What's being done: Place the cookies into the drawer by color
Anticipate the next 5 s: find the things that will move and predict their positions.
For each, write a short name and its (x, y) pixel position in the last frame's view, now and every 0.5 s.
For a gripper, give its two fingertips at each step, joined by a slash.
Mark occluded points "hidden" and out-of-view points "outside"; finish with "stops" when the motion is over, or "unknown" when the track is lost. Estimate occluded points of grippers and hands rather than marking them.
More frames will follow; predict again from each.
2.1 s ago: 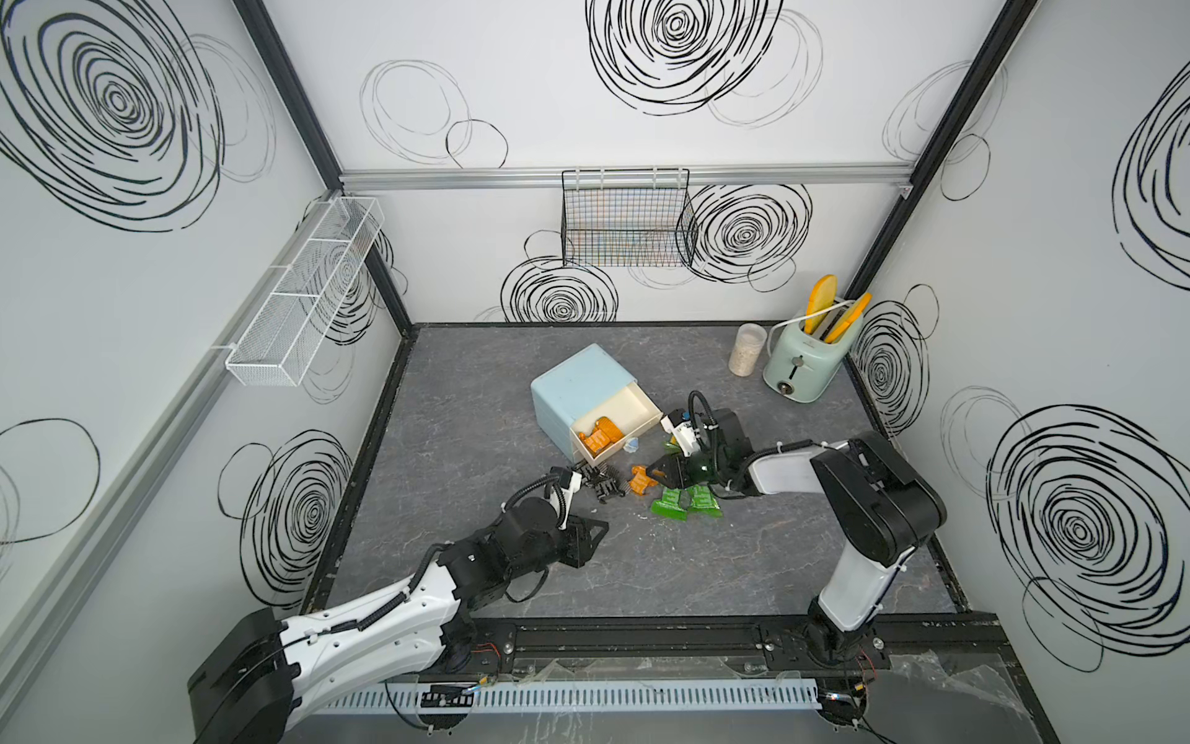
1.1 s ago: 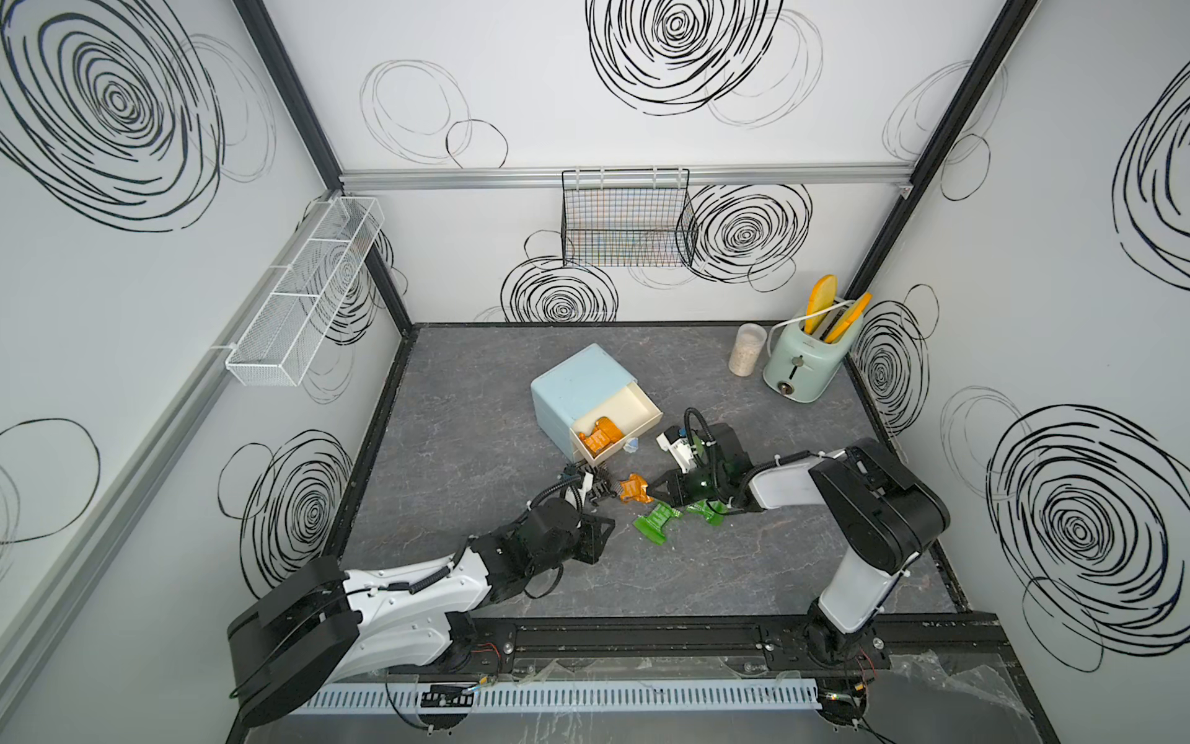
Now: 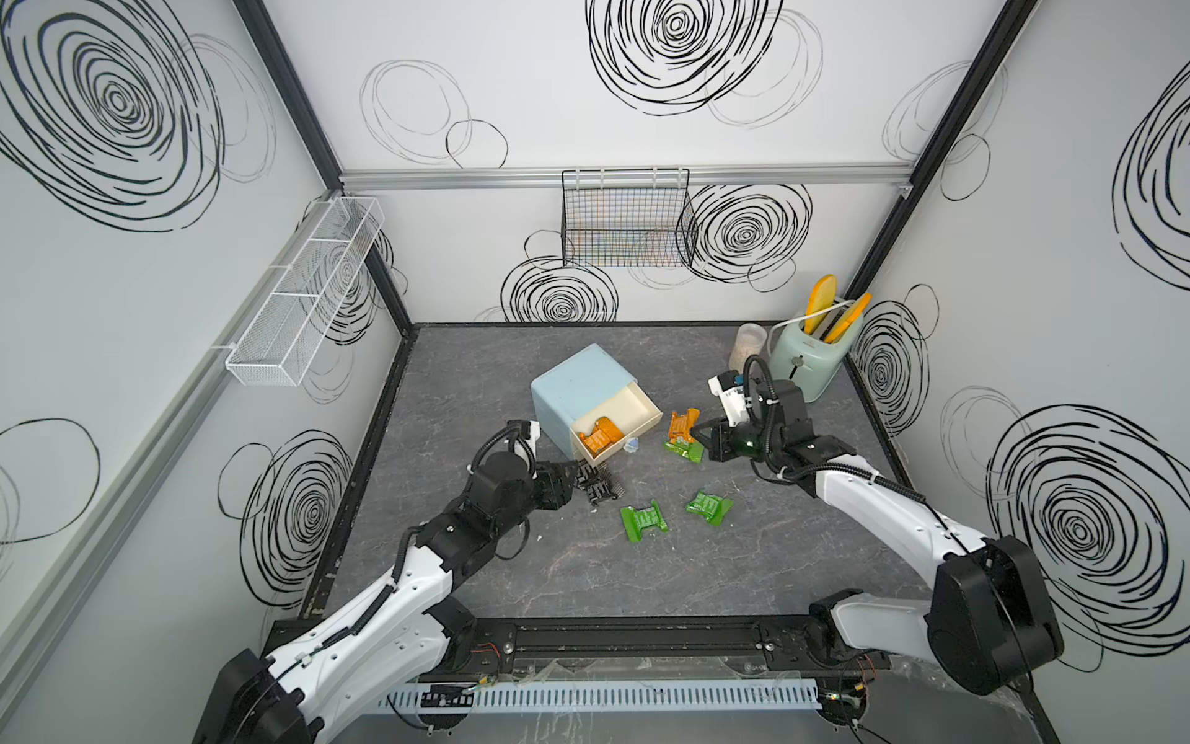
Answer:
orange cookie packet: (684, 424) (673, 381) (643, 400) (628, 408) stops
left gripper: (575, 471)/(573, 484) (576, 432)/(575, 443) (580, 420)/(576, 432) (577, 417)/(575, 428) (576, 416)/(574, 427) (575, 415)/(572, 426) (571, 413)/(569, 424) (562, 395)/(560, 406) (553, 359)/(551, 371) (564, 354)/(564, 365) (567, 355)/(567, 366)
right gripper: (690, 430)/(692, 433) (681, 387)/(682, 391) (653, 404)/(654, 407) (636, 410)/(637, 414) (629, 410)/(631, 414) (626, 404)/(629, 411) (633, 403)/(639, 414) (644, 430)/(651, 441) (636, 458)/(643, 469) (626, 456)/(633, 467) (622, 446)/(629, 458)

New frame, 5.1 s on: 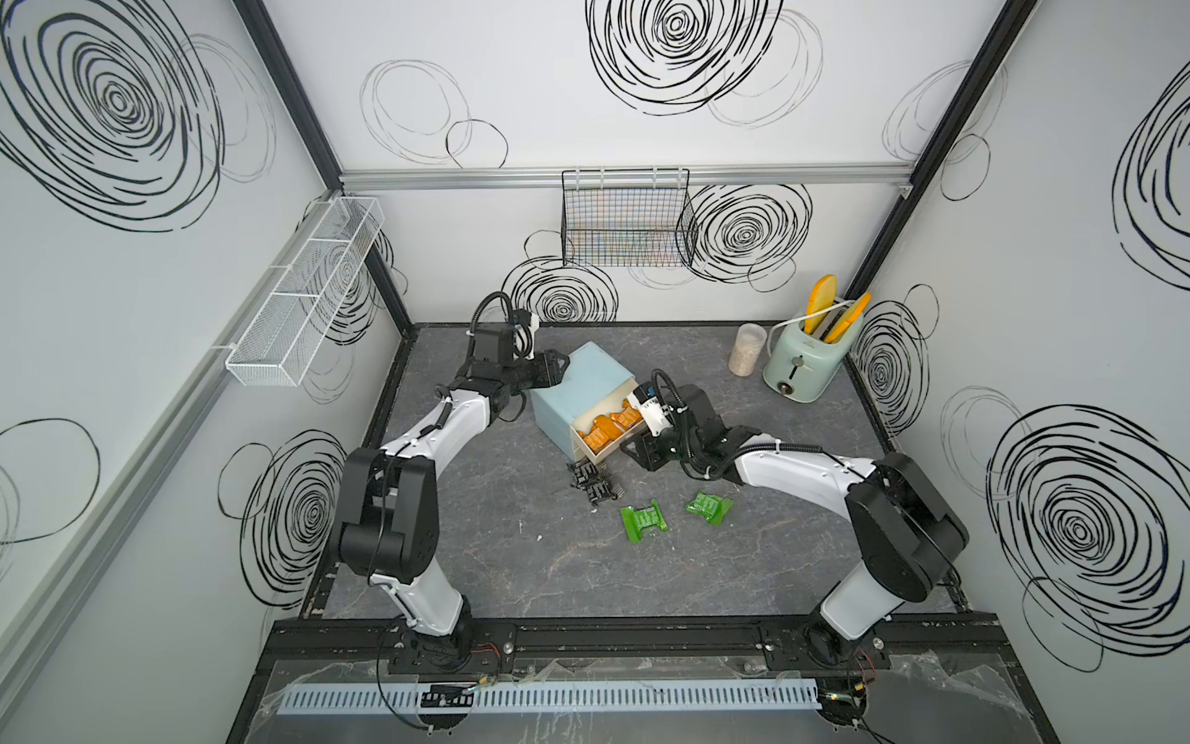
cream drawer: (612, 418) (599, 405) (591, 398) stops
right gripper: (621, 445)/(628, 456) (614, 424)/(621, 435) (601, 415)/(608, 426) (595, 413)/(603, 424) (598, 417)/(605, 428) (601, 431)/(609, 442) (597, 426)/(604, 437) (596, 423)/(601, 431) (599, 423)/(603, 429) (604, 428)/(608, 433) (617, 439)/(621, 445)

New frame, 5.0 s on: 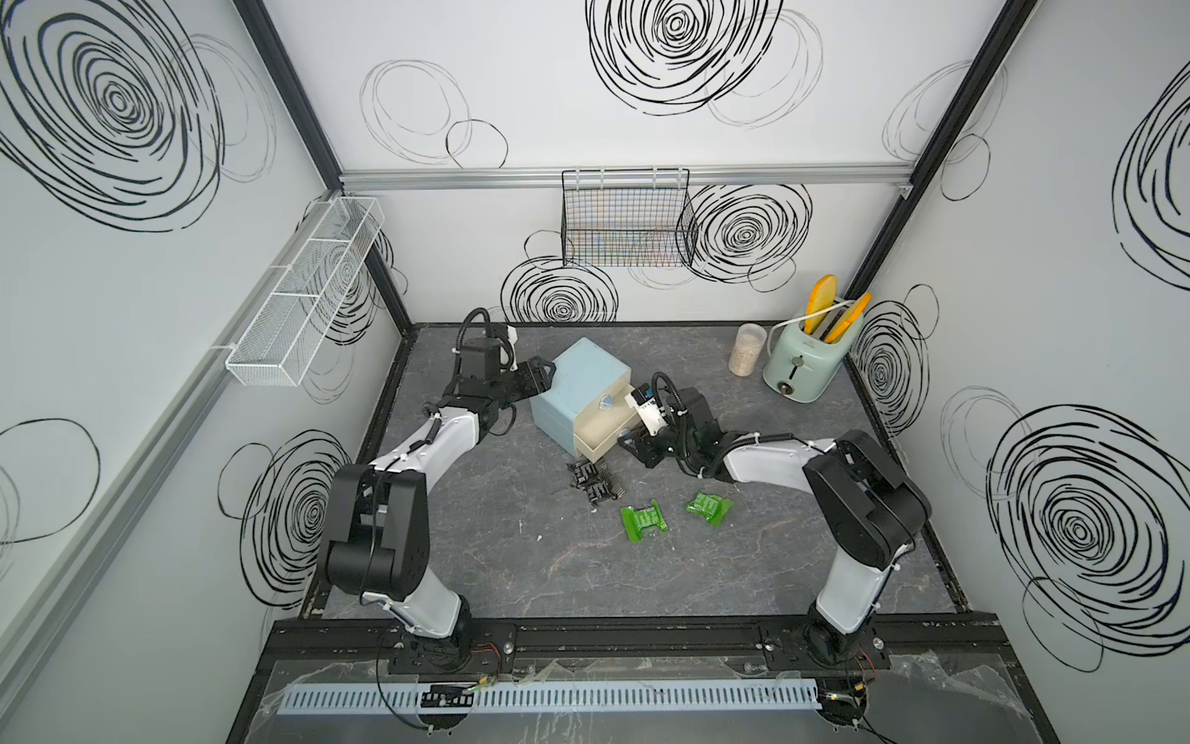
left gripper: (554, 363)/(554, 374) (554, 363)/(554, 374) (554, 363)/(554, 374) (550, 357)/(549, 368) (547, 396)/(545, 409) (591, 484)/(587, 497) (614, 519)/(609, 532) (625, 524)/(620, 537) (636, 530)/(630, 543) (630, 527)/(627, 535) (621, 521)/(619, 526)
right gripper: (617, 439)/(621, 445) (621, 443)/(625, 446) (623, 443)/(628, 450) (627, 444)/(634, 454) (643, 465)/(651, 476) (649, 494)/(655, 505) (648, 509)/(655, 520) (645, 518)/(652, 529) stops

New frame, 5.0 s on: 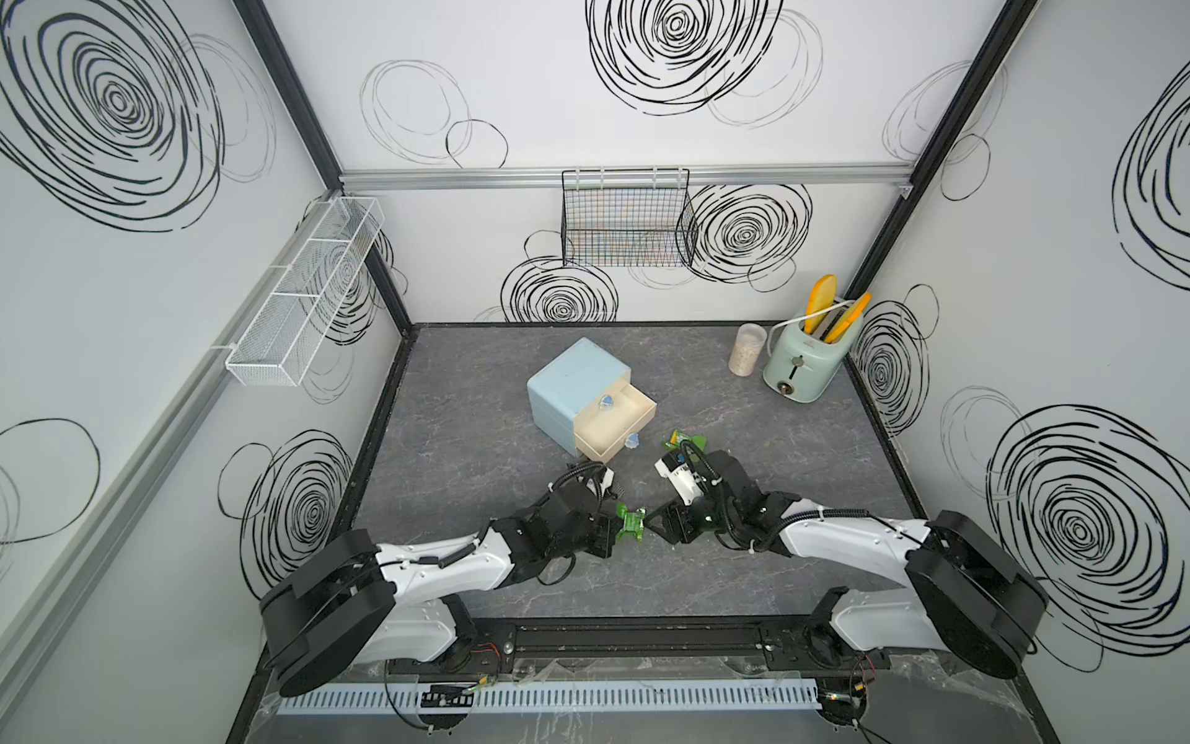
green cookie packet: (627, 521) (621, 498) (621, 497) (622, 497) (625, 495) (625, 493) (627, 473) (622, 437) (618, 433) (611, 428) (605, 425)
left gripper: (621, 521)/(619, 526) (614, 500)/(612, 506) (615, 498)/(614, 504) (616, 498)/(614, 504) (619, 497)/(615, 505) (621, 495)/(615, 507) (605, 470)/(599, 484) (550, 418)/(546, 433) (539, 413)/(534, 428) stops
right gripper: (643, 521)/(651, 532) (642, 506)/(645, 517) (638, 502)/(643, 515) (635, 502)/(640, 515) (632, 501)/(635, 510) (632, 499)/(634, 505) (633, 478)/(635, 483) (629, 441)/(631, 445) (625, 435)/(627, 439) (619, 430)/(620, 434) (613, 426)/(617, 432)

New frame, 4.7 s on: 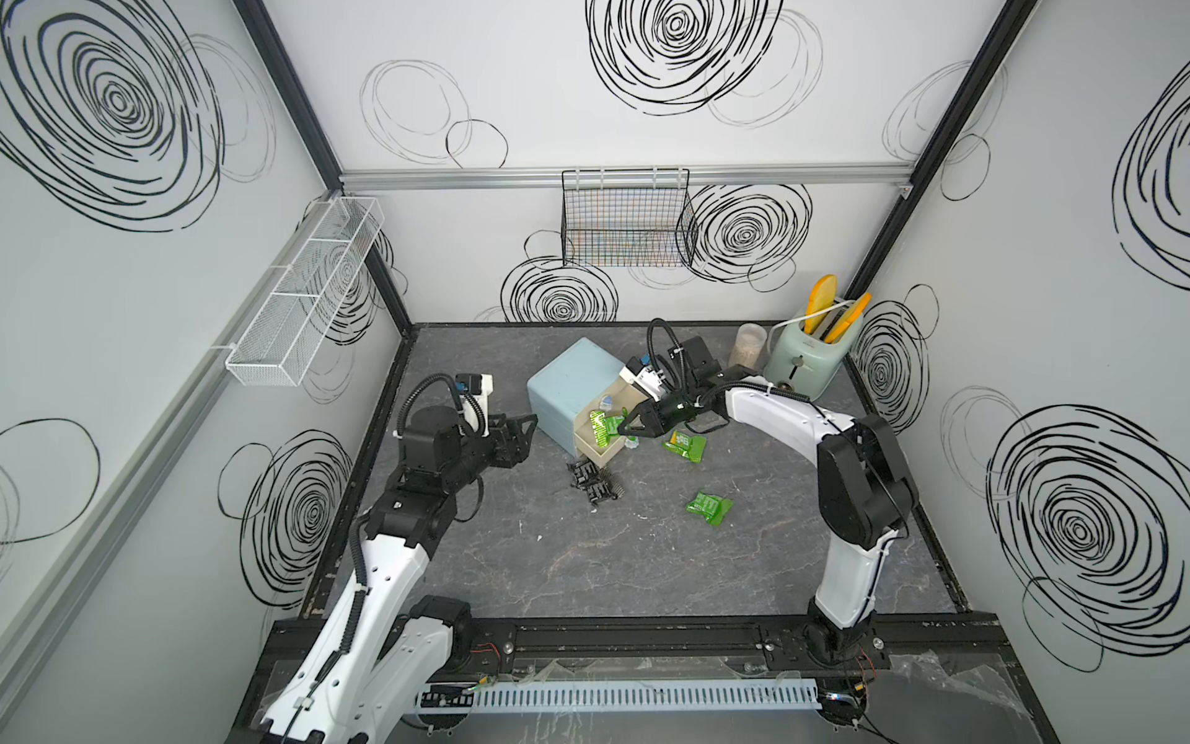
left gripper: (537, 417)/(534, 430) (537, 417)/(534, 430) (538, 417)/(534, 430) (543, 424)/(538, 438) (562, 449)/(557, 464) (588, 481)/(582, 494) (614, 503)/(608, 516) (647, 522)/(640, 535) (674, 528)/(667, 541) (690, 528)/(685, 541) (693, 528)/(688, 541)
right gripper: (615, 428)/(617, 432) (612, 425)/(616, 433) (612, 420)/(618, 430) (641, 426)/(647, 437) (688, 461)/(691, 472) (685, 489)/(688, 500) (665, 497)/(668, 508) (685, 493)/(688, 504) (704, 501)/(707, 512) (703, 518)/(707, 528) (705, 520)/(707, 526)

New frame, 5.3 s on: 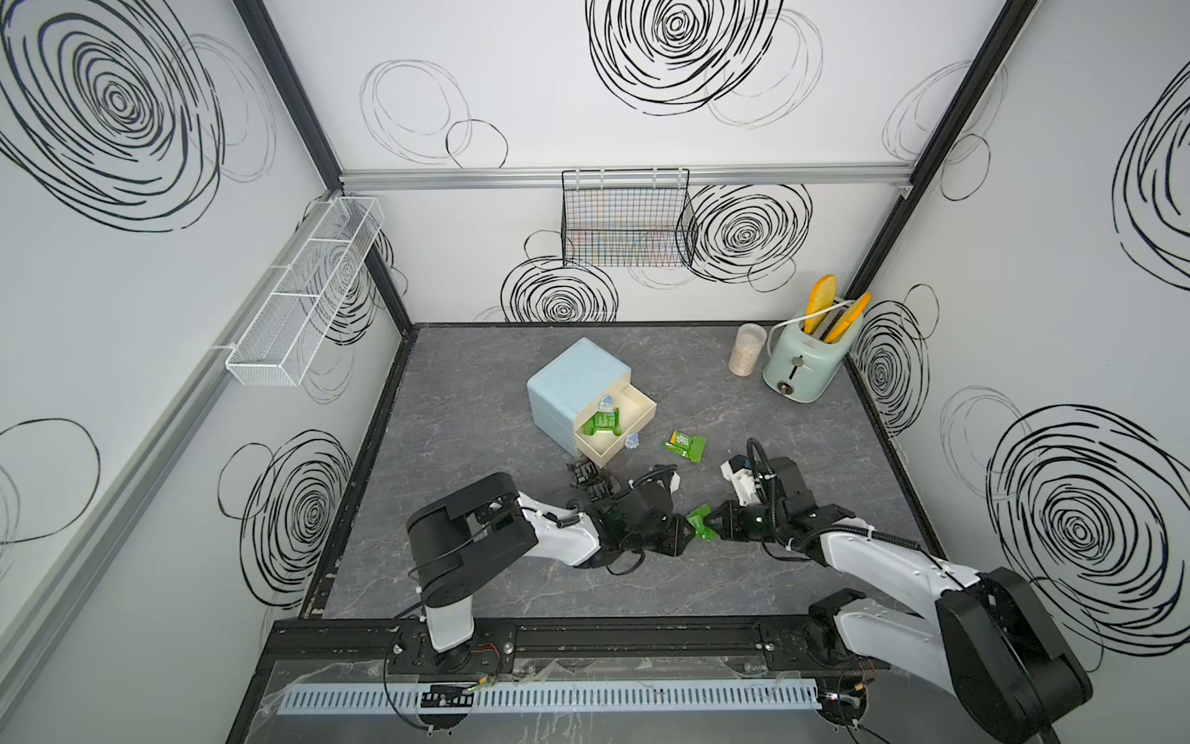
green cookie packet: (701, 523) (694, 487) (678, 442) (655, 414) (644, 404) (637, 404) (631, 406) stops
left gripper: (695, 526)/(690, 539) (673, 472)/(666, 485) (572, 424)/(568, 437) (545, 420)/(541, 433) (534, 420)/(530, 433) stops
right gripper: (705, 519)/(707, 525) (699, 484)/(701, 489) (682, 437)/(684, 440) (662, 409)/(664, 413) (648, 396)/(649, 400) (641, 395)/(642, 399) (634, 395)/(636, 399) (631, 396)/(632, 400) (625, 389)/(630, 400) (639, 382)/(642, 393) (661, 402)/(664, 414)

